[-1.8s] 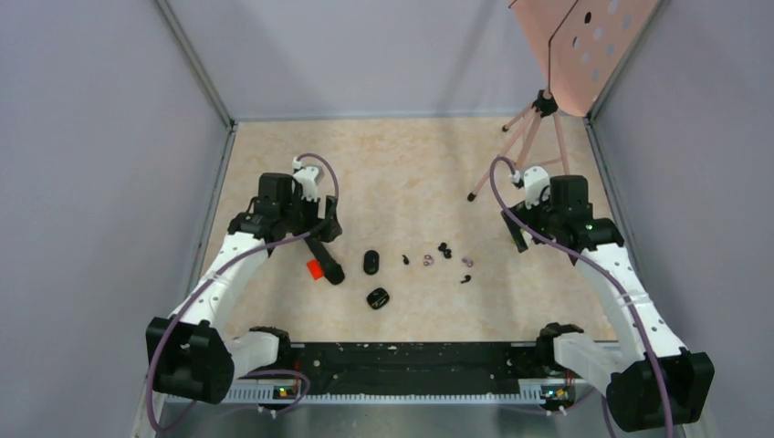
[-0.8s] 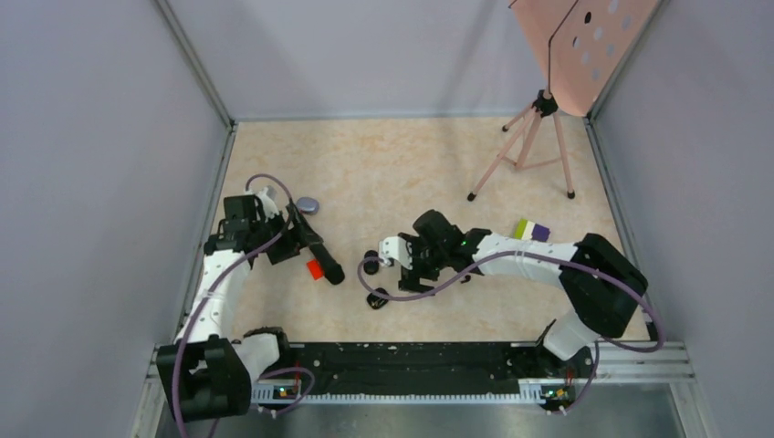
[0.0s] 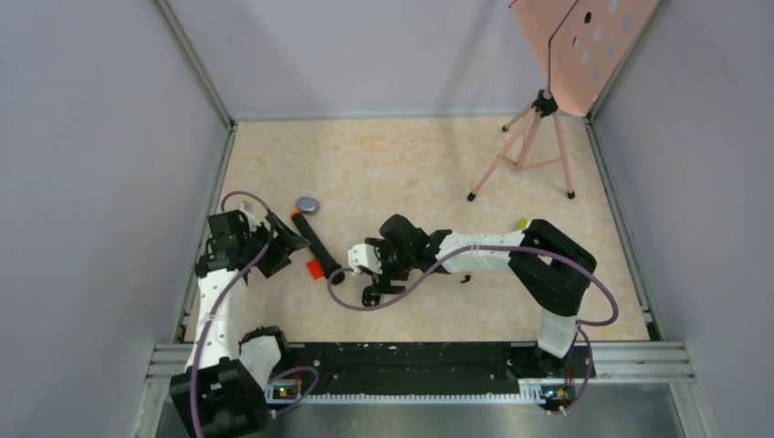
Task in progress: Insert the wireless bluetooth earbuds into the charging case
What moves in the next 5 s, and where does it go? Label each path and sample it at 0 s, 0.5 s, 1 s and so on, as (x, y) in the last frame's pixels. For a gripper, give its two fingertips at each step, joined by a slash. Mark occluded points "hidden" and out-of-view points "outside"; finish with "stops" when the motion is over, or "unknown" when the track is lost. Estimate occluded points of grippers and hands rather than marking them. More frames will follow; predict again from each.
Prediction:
black charging case: (371, 295) (371, 295) (370, 295) hidden hidden hidden hidden hidden hidden hidden (385, 179)
robot's left gripper: (291, 261)/(308, 243) (287, 262)/(304, 243) (277, 267)/(294, 245) (277, 270)/(293, 247) (279, 272)/(294, 249) (307, 223)/(325, 210) (363, 179)/(375, 183) (381, 177)/(391, 183) (385, 180)/(390, 184) (388, 173)/(390, 175) (382, 176)/(384, 184)
robot's right gripper: (382, 290)/(379, 259) (375, 279)/(384, 252) (368, 302)/(380, 277) (371, 304)/(385, 281) (371, 297)/(378, 286) (387, 235)/(392, 222) (394, 202)/(399, 187) (388, 194)/(393, 179) (389, 189)/(395, 174) (402, 194)/(413, 167) (403, 184)/(405, 164)

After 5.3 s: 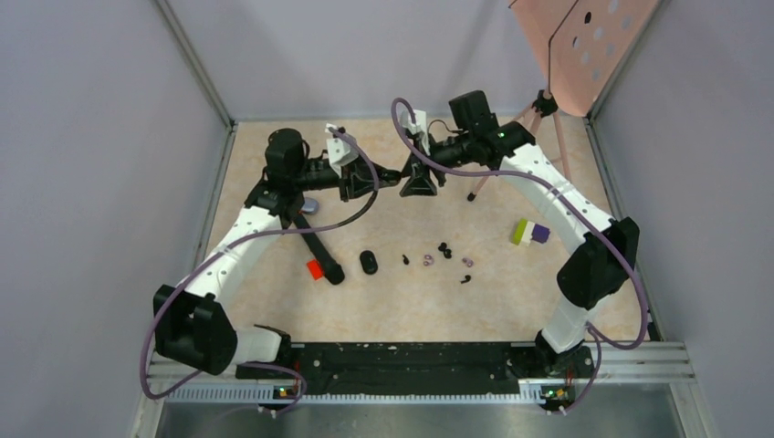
black charging case: (389, 177) (393, 179) (394, 176) (394, 177) (394, 178) (395, 179) (396, 181) (399, 180) (401, 179) (390, 180) (367, 180)
robot's left gripper: (388, 173)/(390, 182) (396, 177)/(397, 185) (395, 173)/(400, 191) (398, 172)/(402, 186) (399, 178)/(402, 186) (400, 179)/(402, 187) (400, 183)/(402, 191) (398, 181)/(400, 189) (401, 184)/(402, 193) (390, 187)/(392, 194) (367, 189)/(371, 193)
robot's right gripper: (400, 193)/(400, 177) (398, 184)/(398, 180) (401, 181)/(402, 175) (401, 181)/(402, 175) (401, 181)/(402, 176) (401, 187)/(403, 172) (401, 183)/(405, 168) (400, 177)/(405, 162) (402, 162)/(408, 148) (412, 163)/(419, 149) (457, 244)/(462, 236)

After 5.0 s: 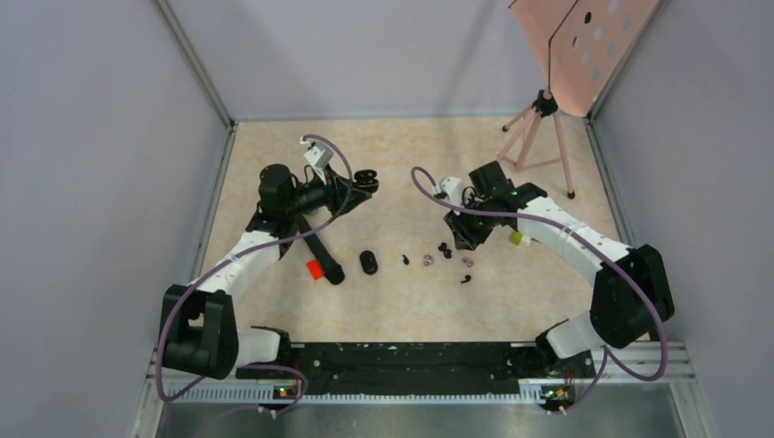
black charging case: (365, 180) (363, 184) (360, 190) (356, 190) (354, 188) (354, 188) (354, 188) (362, 182) (380, 174) (389, 170) (392, 168)
black stemmed earbud: (466, 278) (466, 278) (466, 278) (466, 279) (466, 279) (466, 280) (467, 281) (451, 221) (428, 172) hidden hidden
robot's left gripper: (367, 189)/(371, 193) (365, 193)/(369, 197) (361, 200)/(366, 204) (356, 198)/(361, 201) (354, 197)/(359, 200) (353, 197)/(359, 200) (353, 197)/(358, 200) (360, 197)/(365, 201) (382, 180)/(385, 186) (389, 174)/(391, 181) (395, 176)/(397, 183)
robot's right gripper: (458, 245)/(463, 238) (469, 261)/(472, 255) (464, 275)/(473, 270) (463, 277)/(472, 275) (465, 276)/(473, 274) (466, 277)/(473, 275) (469, 278)/(473, 277) (454, 225)/(458, 223) (430, 161)/(433, 155) (413, 159)/(415, 152) (397, 163)/(398, 157)

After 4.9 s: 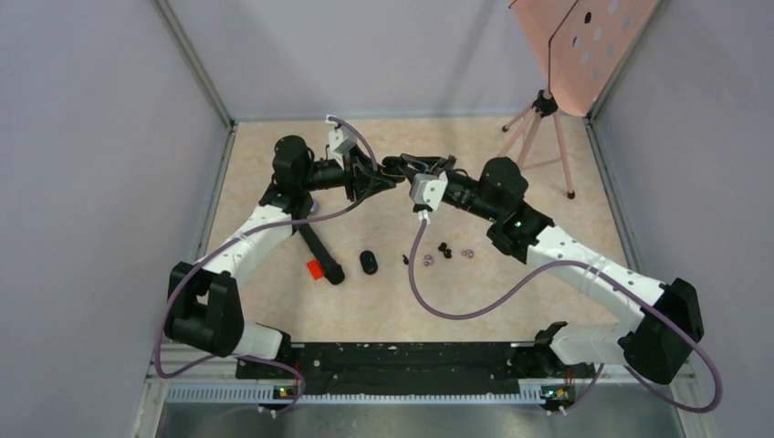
black charging case: (392, 168) (394, 171) (394, 171) (394, 171) (395, 171) (397, 172) (398, 172) (397, 170) (385, 168) (353, 163) (334, 162)
robot's left gripper: (395, 175)/(396, 183) (400, 175)/(401, 183) (400, 176)/(401, 184) (400, 176)/(401, 183) (400, 176)/(401, 184) (399, 178)/(401, 186) (399, 173)/(401, 180) (399, 174)/(401, 182) (388, 178)/(391, 183) (347, 171)/(353, 173) (329, 173)/(336, 174)
robot's right gripper: (398, 162)/(400, 156) (391, 165)/(393, 159) (392, 165)/(393, 160) (392, 167)/(393, 161) (391, 168)/(391, 163) (392, 177)/(392, 156) (402, 197)/(399, 166) (400, 181)/(405, 152) (434, 172)/(444, 160) (431, 242)/(435, 231) (401, 261)/(412, 246)

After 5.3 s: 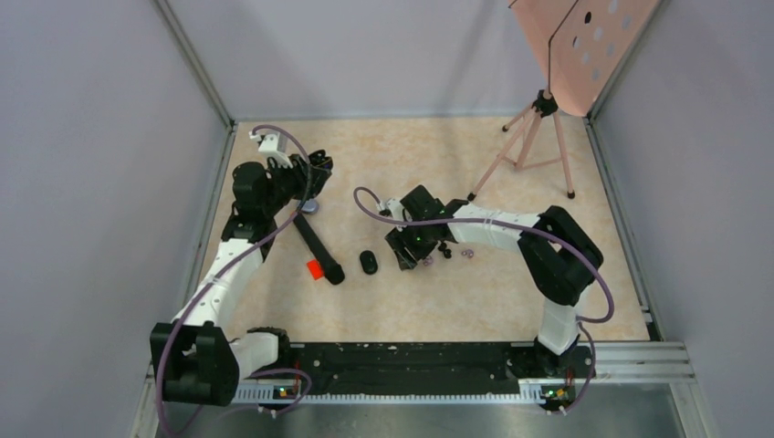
black stemmed earbud: hidden hidden (417, 243) (416, 243) (415, 242) (414, 242) (412, 242) (411, 243) (410, 244) (409, 247) (409, 230)
robot's right gripper: (402, 267)/(413, 255) (409, 258)/(418, 246) (420, 243)/(428, 231) (420, 236)/(426, 229) (416, 235)/(422, 229) (414, 237)/(422, 232) (411, 240)/(419, 236) (410, 241)/(417, 238) (410, 243)/(415, 240) (409, 244)/(412, 242) (411, 228)/(413, 226)

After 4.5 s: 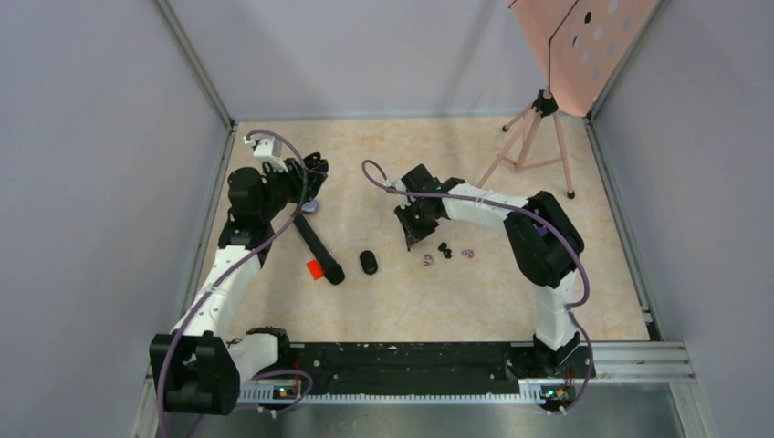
black charging case: (316, 163) (325, 166) (340, 156) (354, 146) (368, 136) (369, 134) (369, 134) (368, 132) (368, 132) (369, 132) (374, 149)
black stemmed earbud: (409, 247) (409, 229) (399, 196) (389, 162) (379, 129) hidden hidden hidden hidden hidden hidden
robot's left gripper: (318, 173)/(324, 173) (328, 176)/(334, 176) (354, 158)/(360, 160) (369, 145)/(373, 149) (372, 145)/(377, 150) (372, 144)/(376, 149) (372, 144)/(376, 148) (371, 143)/(375, 147) (371, 142)/(375, 147) (369, 141)/(374, 146) (374, 158)/(378, 164)
robot's right gripper: (409, 244)/(412, 242) (411, 223)/(413, 221) (403, 138)/(405, 136) (384, 122)/(387, 119) (379, 123)/(382, 121) (378, 124)/(380, 121) (380, 122)/(383, 120) (380, 123)/(382, 120) (379, 128)/(381, 125) (377, 153)/(388, 136) (399, 147)/(407, 130)

